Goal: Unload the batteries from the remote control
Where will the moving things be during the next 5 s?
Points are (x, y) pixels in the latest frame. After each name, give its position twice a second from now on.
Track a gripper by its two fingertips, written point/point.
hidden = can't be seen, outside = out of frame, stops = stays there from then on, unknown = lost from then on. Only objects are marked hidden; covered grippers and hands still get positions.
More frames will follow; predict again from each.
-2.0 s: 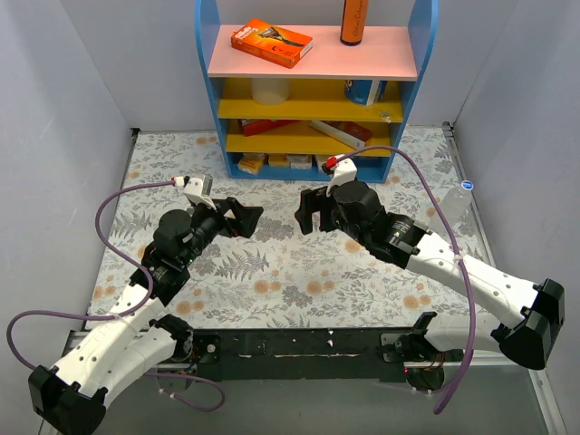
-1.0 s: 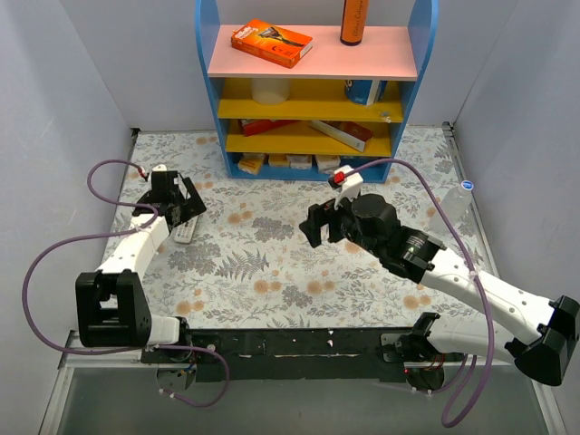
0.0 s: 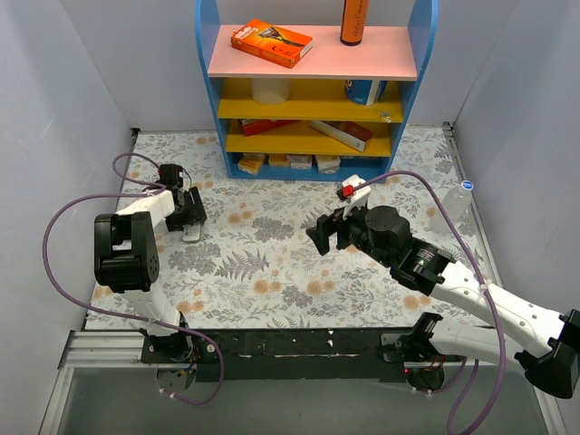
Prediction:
grey and white remote control: (191, 223) (218, 221) (271, 229) (275, 226) (276, 226) (277, 229) (279, 235) (278, 240) stops
robot's left gripper: (183, 228)/(202, 222) (216, 227)/(227, 219) (273, 234)/(278, 229) (278, 233)/(278, 230) (279, 231)/(279, 229) (280, 235)/(281, 231) (280, 232)/(285, 226) (277, 230)/(287, 226) (278, 235)/(285, 232) (278, 232)/(285, 227) (274, 234)/(283, 228)
robot's right gripper: (307, 229)/(333, 212) (292, 245)/(314, 227) (266, 258)/(278, 244) (267, 254)/(273, 243) (267, 253)/(270, 245) (268, 255)/(273, 248) (273, 261)/(281, 254) (273, 264)/(283, 259) stops

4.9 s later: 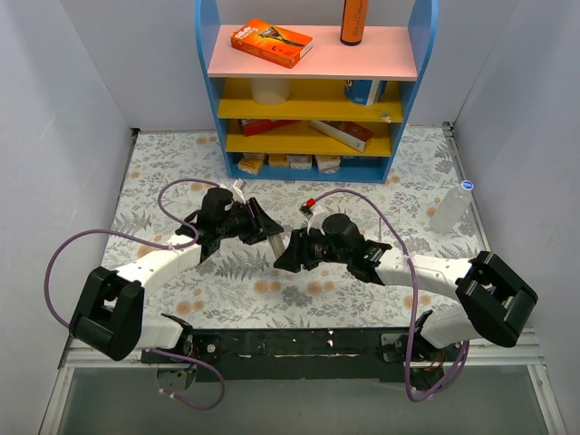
grey and white remote control: (275, 241) (275, 241) (275, 242) (271, 247) (271, 264) (271, 269) stops
small grey battery cover: (278, 250) (279, 251) (279, 252) (272, 257) (271, 274) (271, 279) stops
robot's left gripper: (276, 233)/(283, 228) (271, 235)/(279, 229) (273, 234)/(278, 231) (271, 227)/(275, 226) (275, 254)/(277, 252) stops
robot's right gripper: (275, 263)/(285, 258) (276, 264)/(287, 260) (277, 265)/(288, 261) (284, 261)/(297, 243) (287, 269)/(295, 245) (276, 285)/(279, 263) (272, 286)/(274, 268) (267, 286)/(270, 266) stops

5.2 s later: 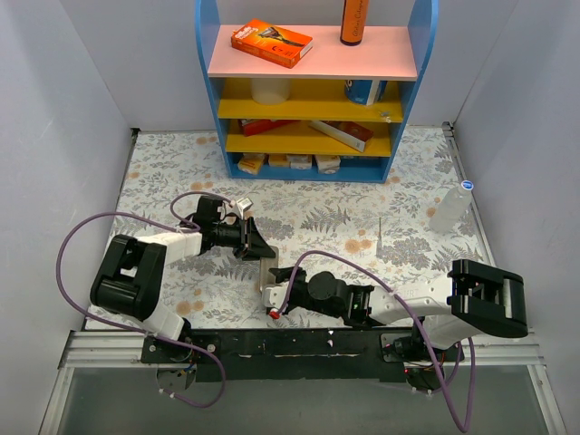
grey and white remote control: (269, 270) (268, 270) (262, 271) (255, 273) stops
small grey battery cover: (269, 278) (269, 278) hidden hidden hidden (296, 275) stops
thin clear-handled screwdriver: (380, 237) (380, 237) (380, 237) (380, 237) (380, 237) (380, 237) (380, 237) hidden hidden hidden (344, 237)
robot's left gripper: (273, 257)/(276, 255) (271, 258)/(275, 255) (264, 263)/(268, 260) (255, 259)/(260, 257) (255, 258)/(260, 255) (248, 258)/(262, 252) (234, 236)/(260, 228) (232, 233)/(258, 225) stops
robot's right gripper: (267, 285)/(269, 268) (269, 283)/(272, 267) (280, 284)/(284, 269) (283, 280)/(290, 267) (292, 273)/(303, 262) (305, 264)/(318, 256) (347, 241)/(362, 239) (377, 239)/(390, 240) (375, 245)/(385, 246) (375, 241)/(375, 241) (351, 235)/(351, 235)

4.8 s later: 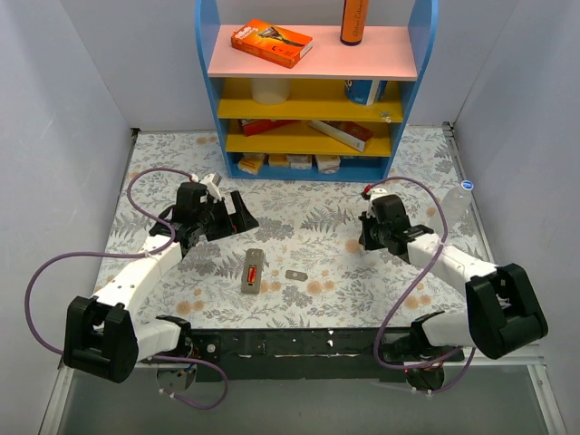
thin clear-handled screwdriver: (362, 236) (309, 240) (288, 243) (282, 244) (282, 244) (284, 242) (285, 241) (284, 245) stops
robot's left gripper: (233, 230)/(258, 223) (248, 231)/(264, 224) (260, 232)/(271, 224) (270, 230)/(275, 225) (274, 232)/(275, 231) (277, 228)/(278, 227) (278, 224)/(278, 222) (277, 229)/(277, 227) stops
robot's right gripper: (362, 240)/(362, 240) (316, 248)/(316, 248) (291, 246)/(291, 246) (281, 245)/(281, 245) (279, 250)/(279, 249) (297, 268)/(302, 250) (290, 260)/(296, 244) (285, 254)/(292, 240) (281, 255)/(286, 245) (285, 248)/(287, 245) (283, 250)/(287, 244)

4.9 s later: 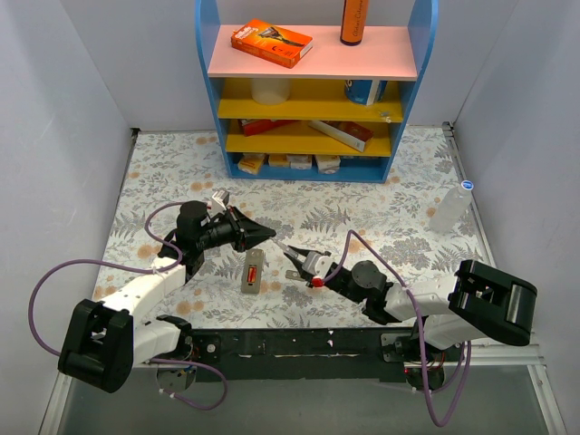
robot's left gripper: (275, 233)/(275, 231) (274, 233)/(274, 231) (254, 237)/(267, 217) (228, 237)/(247, 218) (236, 261)/(248, 246) (241, 264)/(250, 251) (247, 265)/(254, 254) (247, 266)/(255, 253) (244, 266)/(253, 254) (245, 266)/(251, 257) (246, 266)/(252, 259)
robot's right gripper: (284, 250)/(287, 245) (283, 247)/(285, 244) (288, 238)/(289, 235) (279, 243)/(280, 240) (279, 257)/(279, 254) (275, 264)/(274, 261) (271, 267)/(270, 264) (267, 269)/(266, 266) (266, 267)/(265, 264) (264, 266)/(263, 263) (259, 266)/(258, 263)

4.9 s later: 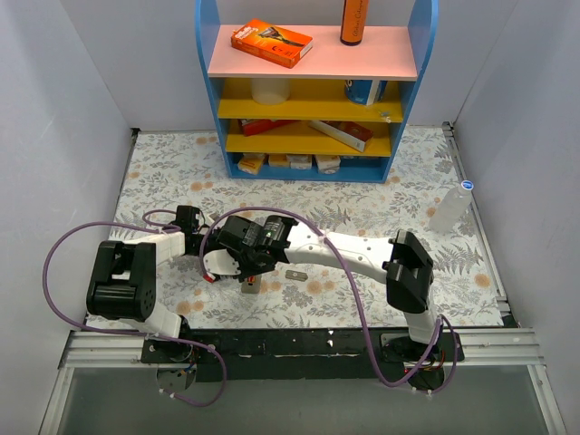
robot's right gripper: (259, 266)/(258, 263) (263, 267)/(262, 264) (267, 267)/(266, 264) (260, 266)/(259, 263) (259, 266)/(259, 264) (265, 269)/(265, 266) (269, 271)/(269, 268) (271, 271)/(271, 268) (261, 267)/(261, 264) (256, 269)/(256, 266) (264, 271)/(264, 268)

